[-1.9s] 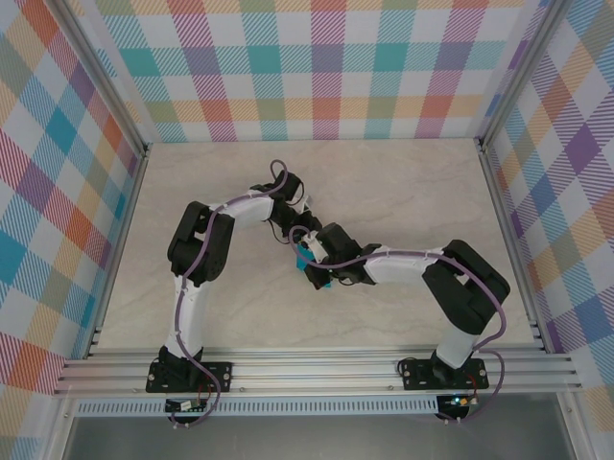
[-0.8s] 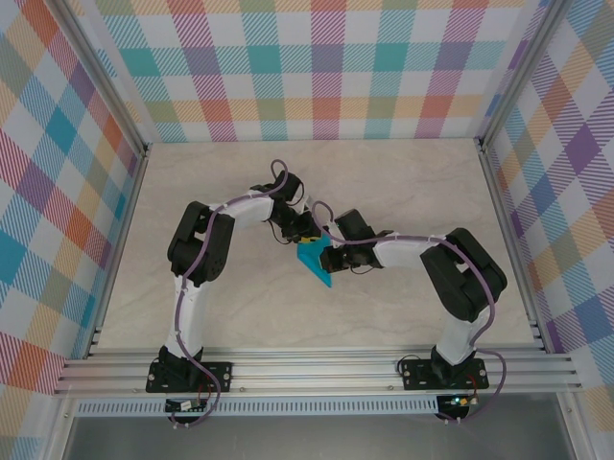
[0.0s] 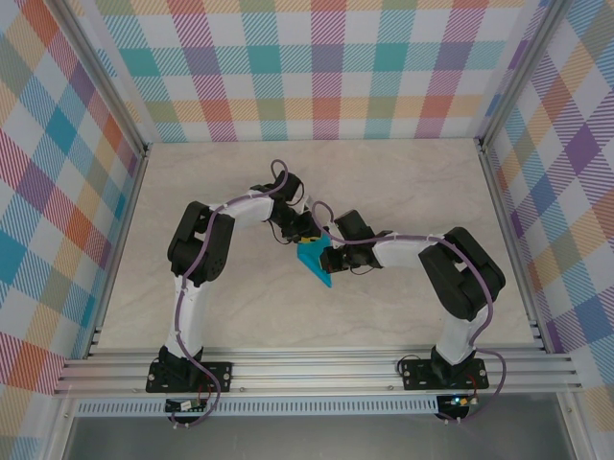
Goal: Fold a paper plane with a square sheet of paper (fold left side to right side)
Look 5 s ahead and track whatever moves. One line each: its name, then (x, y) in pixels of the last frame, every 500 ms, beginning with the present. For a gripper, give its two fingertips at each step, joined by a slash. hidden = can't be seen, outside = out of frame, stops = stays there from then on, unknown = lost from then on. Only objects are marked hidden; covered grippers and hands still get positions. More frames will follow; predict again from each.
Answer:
robot's left gripper: (315, 241)/(320, 239) (312, 240)/(320, 237) (298, 243)/(303, 241) (312, 253)/(315, 252) (310, 262)/(313, 260) stops
robot's right gripper: (323, 264)/(323, 264) (323, 264)/(323, 264) (322, 264)/(322, 264) (322, 264)/(322, 264) (322, 264)/(322, 264) (323, 262)/(330, 261) (313, 265)/(319, 264) (314, 279)/(320, 280) (317, 283)/(322, 283) (326, 291)/(329, 291) (322, 275)/(322, 275)

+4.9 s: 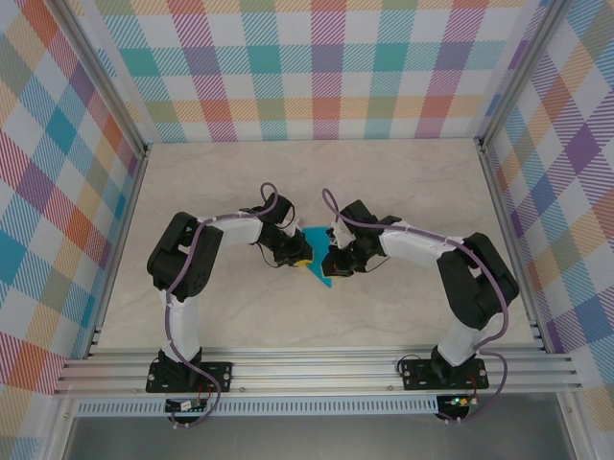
robot's left gripper: (310, 263)/(312, 262) (310, 263)/(312, 262) (306, 260)/(306, 260) (314, 270)/(314, 270) (318, 267)/(318, 267) (318, 270)/(318, 270) (316, 270)/(316, 270) (304, 260)/(304, 260) (294, 250)/(294, 250) (272, 235)/(285, 231) (282, 255)/(294, 248)
robot's right gripper: (324, 276)/(324, 276) (324, 282)/(324, 282) (325, 282)/(325, 282) (325, 282)/(325, 282) (324, 282)/(324, 282) (324, 282)/(324, 282) (325, 282)/(325, 282) (322, 278)/(322, 278) (321, 278)/(321, 278) (322, 280)/(325, 280) (320, 264)/(328, 264)

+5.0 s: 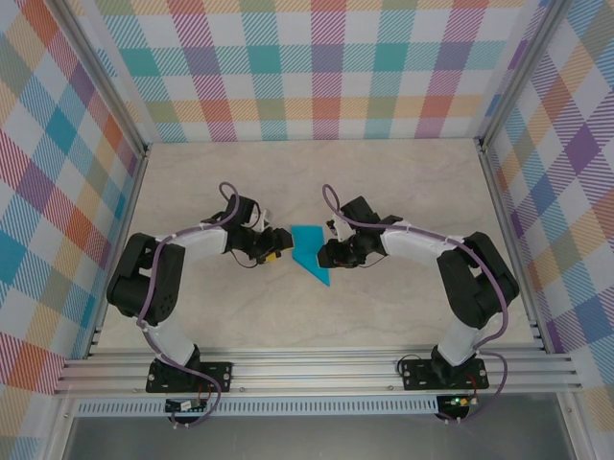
robot's left gripper: (282, 255)/(294, 248) (297, 248)/(304, 244) (298, 248)/(304, 244) (299, 245)/(305, 240) (299, 246)/(306, 240) (299, 244)/(307, 238) (296, 247)/(306, 240) (282, 241)/(293, 232) (286, 251)/(293, 245) (299, 254)/(306, 249) (304, 257)/(311, 252)
robot's right gripper: (320, 264)/(328, 264) (317, 266)/(328, 263) (310, 271)/(322, 266) (310, 268)/(322, 263) (311, 270)/(324, 264) (313, 269)/(323, 265) (316, 269)/(320, 267) stops

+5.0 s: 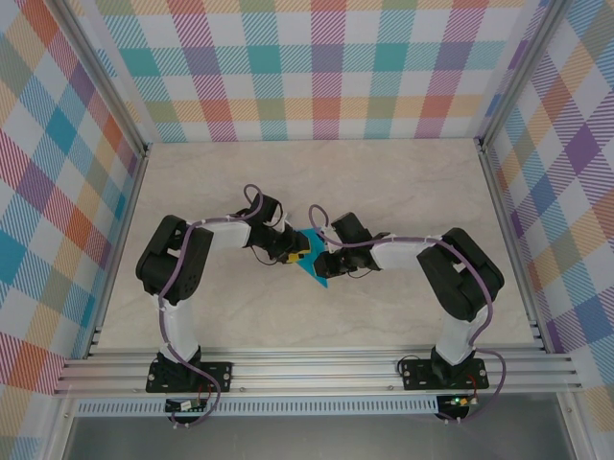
robot's right gripper: (315, 271)/(317, 270) (314, 271)/(317, 270) (314, 268)/(320, 267) (319, 254)/(326, 254) (313, 251)/(318, 252) (315, 251)/(315, 251) (318, 251)/(318, 251) (322, 251)/(322, 251) stops

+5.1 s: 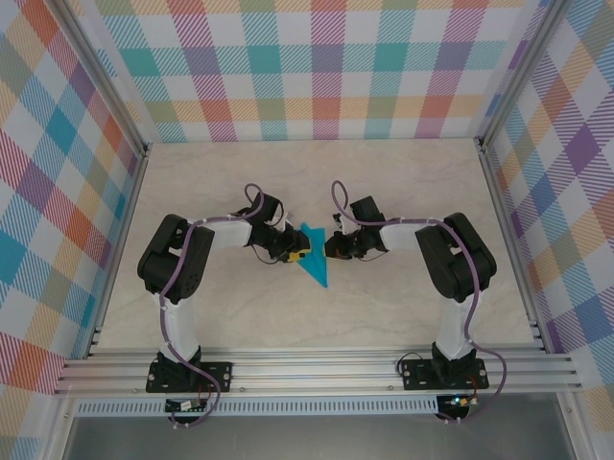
robot's left gripper: (305, 256)/(311, 251) (304, 253)/(311, 248) (315, 240)/(320, 237) (316, 247)/(320, 244) stops
robot's right gripper: (325, 254)/(325, 254) (325, 254)/(325, 254) (325, 254)/(325, 254) (325, 254)/(325, 254) (326, 254)/(326, 254) (326, 251)/(330, 251) (311, 267)/(313, 267) (313, 274)/(316, 274) (315, 278)/(318, 278) (317, 280)/(320, 281) (318, 283)/(322, 283)

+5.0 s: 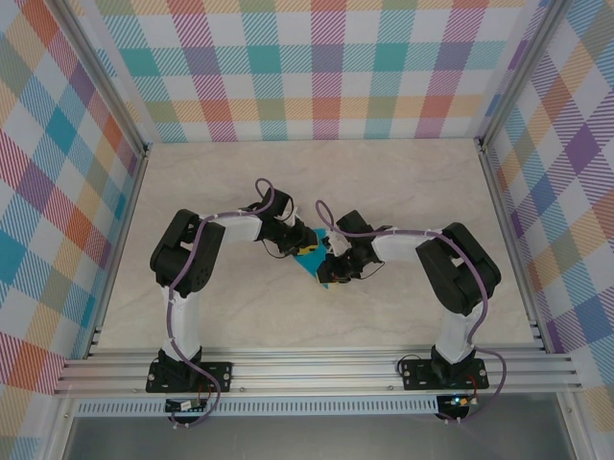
robot's left gripper: (314, 250)/(318, 247) (314, 250)/(318, 247) (314, 250)/(318, 247) (314, 250)/(319, 248) (311, 248)/(316, 245) (306, 234)/(311, 231) (290, 221)/(295, 217) (312, 251)/(316, 249) (321, 263)/(323, 262) (323, 263)/(324, 262) (317, 251)/(318, 250)
robot's right gripper: (319, 283)/(322, 283) (322, 285)/(324, 286) (332, 293)/(333, 293) (318, 273)/(319, 273) (321, 275)/(321, 275) stops

